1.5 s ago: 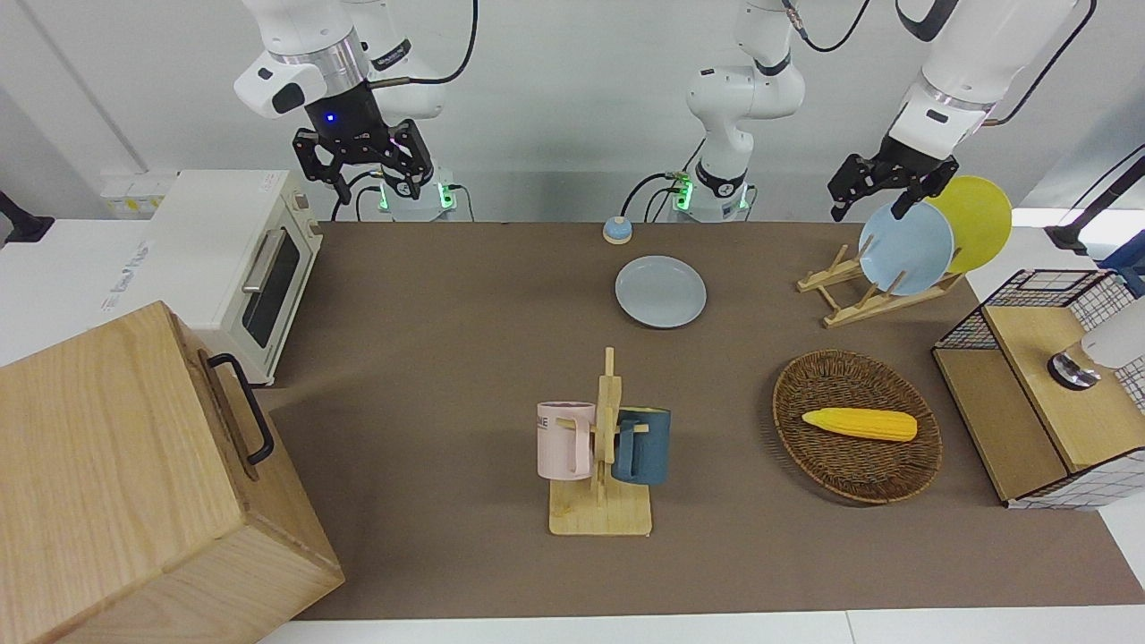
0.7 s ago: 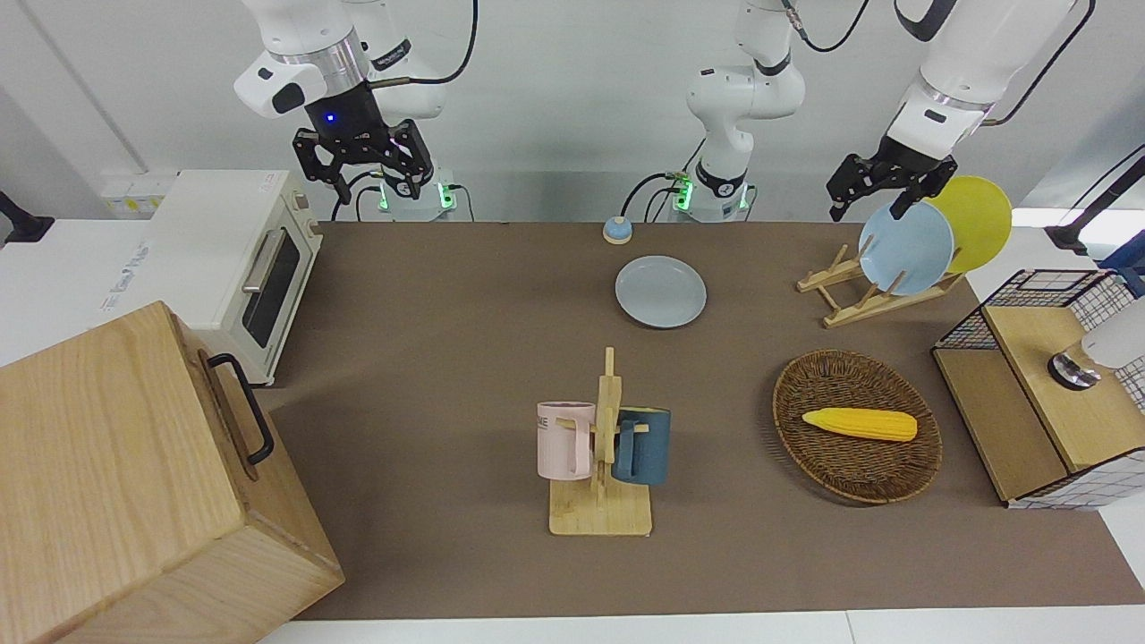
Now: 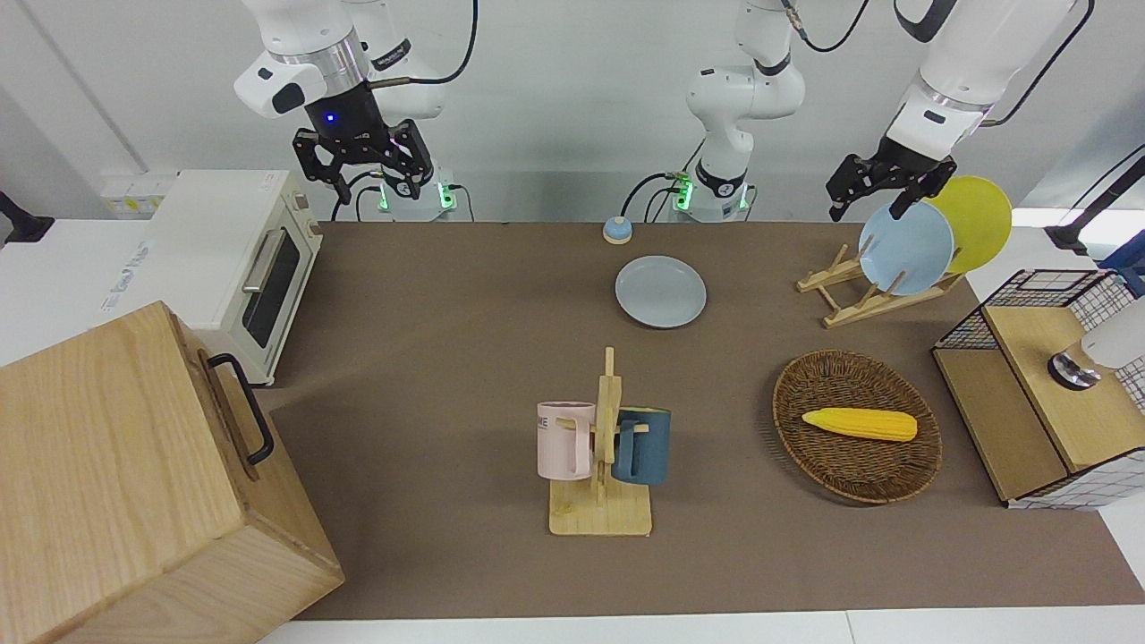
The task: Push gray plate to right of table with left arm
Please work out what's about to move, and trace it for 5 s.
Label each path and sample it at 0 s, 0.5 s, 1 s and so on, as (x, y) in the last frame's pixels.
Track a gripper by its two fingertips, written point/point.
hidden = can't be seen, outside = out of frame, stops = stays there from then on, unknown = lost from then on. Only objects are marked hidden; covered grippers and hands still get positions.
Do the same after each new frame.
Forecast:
robot's left gripper: (836, 217)/(891, 214) (817, 226)/(869, 223) (781, 254)/(829, 252) (750, 259)/(793, 256) (710, 276)/(749, 271) (698, 284)/(734, 279) (695, 286)/(726, 282) (692, 287)/(716, 284) (692, 288)/(707, 287) stops

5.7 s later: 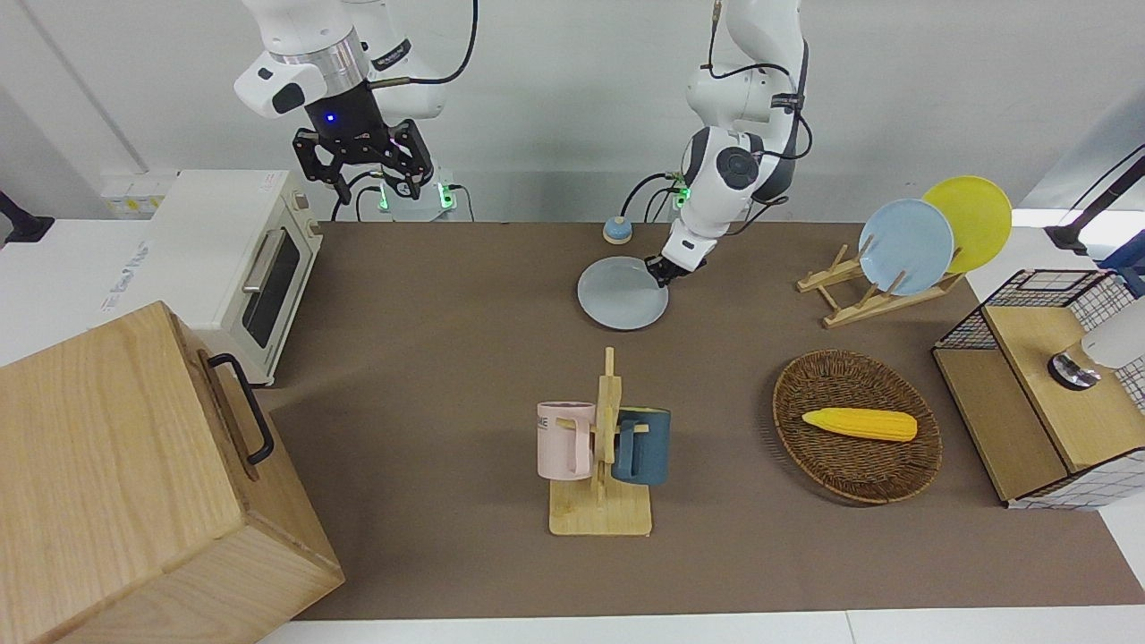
gray plate: (623, 293) (592, 296) (570, 296) (554, 295) (534, 293) (512, 291) (494, 291) (485, 293) stops
robot's left gripper: (662, 284)/(663, 284) (631, 285)/(632, 285) (608, 284)/(609, 284) (593, 284)/(594, 284) (569, 281)/(570, 280) (549, 278)/(550, 278) (532, 278)/(533, 278) (523, 282)/(524, 282) (513, 284)/(534, 281) (511, 284)/(550, 277) (583, 278)/(627, 273)

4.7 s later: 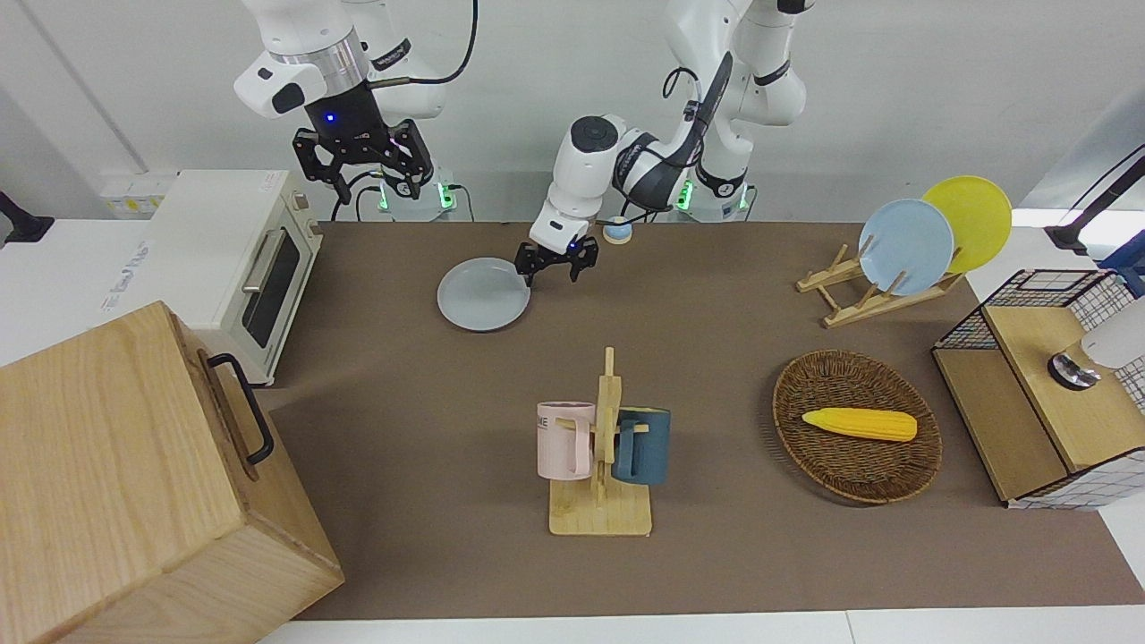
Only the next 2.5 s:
robot's left gripper: (530, 284)/(571, 279) (612, 280)/(657, 275) (719, 262)/(764, 259) (793, 229)/(838, 229) (820, 195)/(869, 194) (831, 191)/(882, 190)

